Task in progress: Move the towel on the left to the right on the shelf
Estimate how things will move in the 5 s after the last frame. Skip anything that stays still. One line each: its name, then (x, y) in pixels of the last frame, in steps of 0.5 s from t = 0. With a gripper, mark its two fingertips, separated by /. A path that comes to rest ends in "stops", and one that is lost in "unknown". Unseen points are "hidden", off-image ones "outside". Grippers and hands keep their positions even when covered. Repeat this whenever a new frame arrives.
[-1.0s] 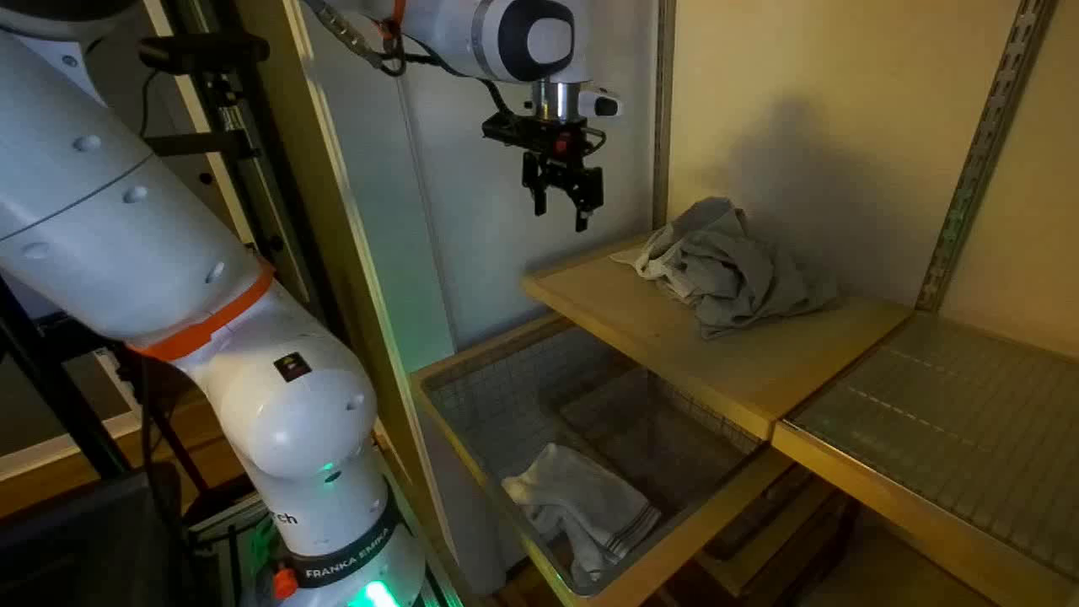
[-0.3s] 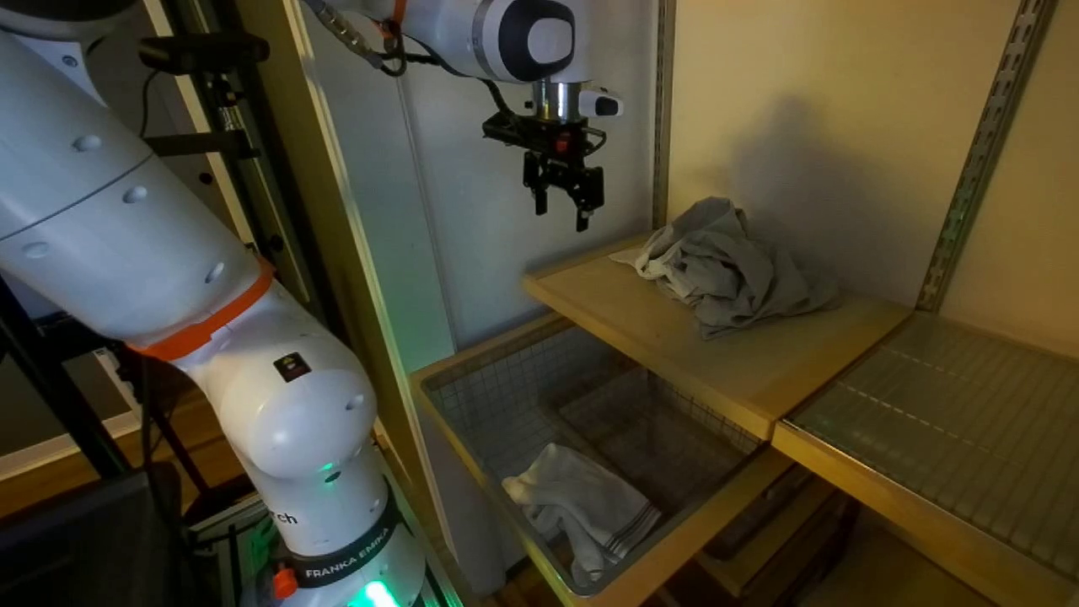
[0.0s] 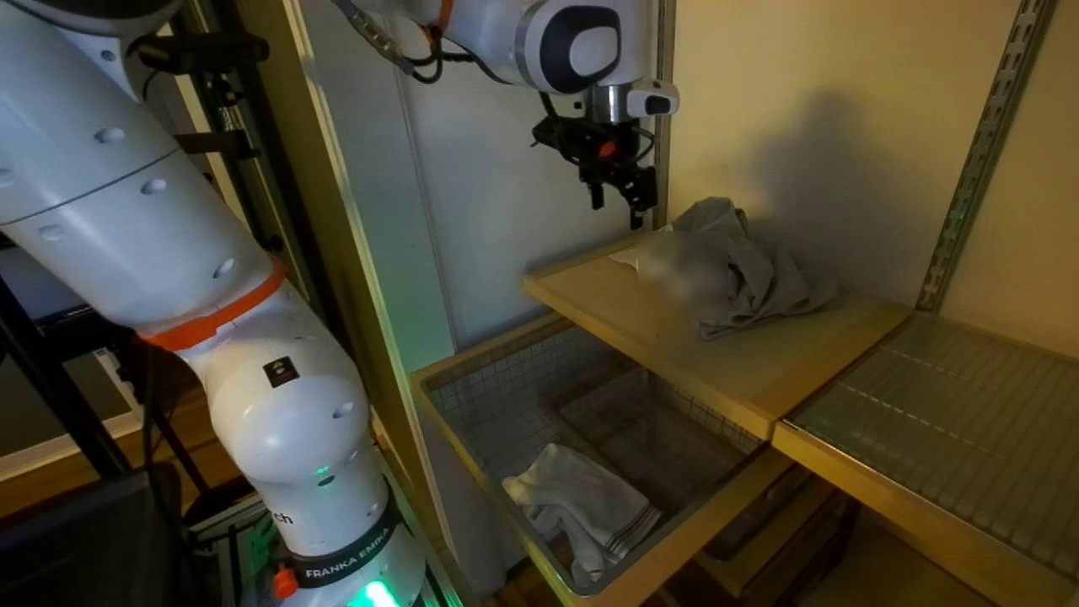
cream towel: (685, 253) (685, 253) (685, 253) (685, 253) (685, 254) (685, 246) (693, 223) (746, 210) (861, 251) (936, 313) (944, 317)
gray towel: (745, 277) (745, 277) (745, 277) (745, 277) (745, 277) (745, 277) (746, 279) (752, 285) (770, 294) (783, 297) (784, 297)
gripper: (636, 228)/(600, 210) (691, 218)/(654, 201) (687, 216)/(651, 204) (678, 233)/(647, 229) (668, 243)/(660, 243) (670, 226)/(669, 226) (703, 141)/(702, 141) (826, 79)/(825, 79) (1012, 92)/(1011, 92) outside outside

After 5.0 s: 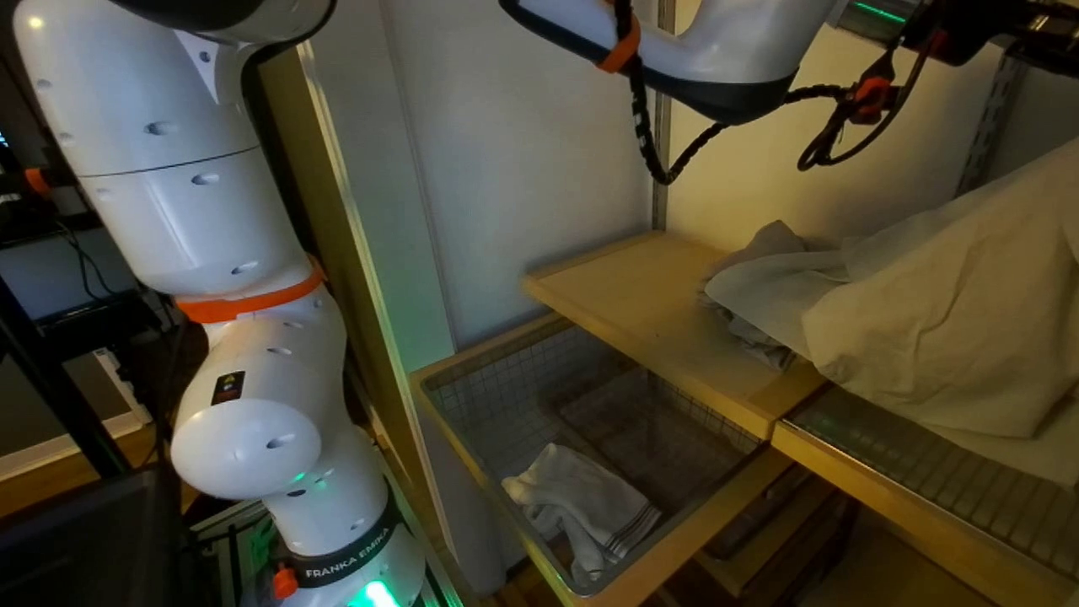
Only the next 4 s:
cream towel: (944, 317) (971, 327) (1015, 422) (1027, 437) (1039, 452) stops
gray towel: (784, 297) (794, 301) (811, 309) stops
gripper: outside outside outside outside outside outside outside/(1042, 35) (911, 97)/(878, 94) (795, 122)/(761, 114)

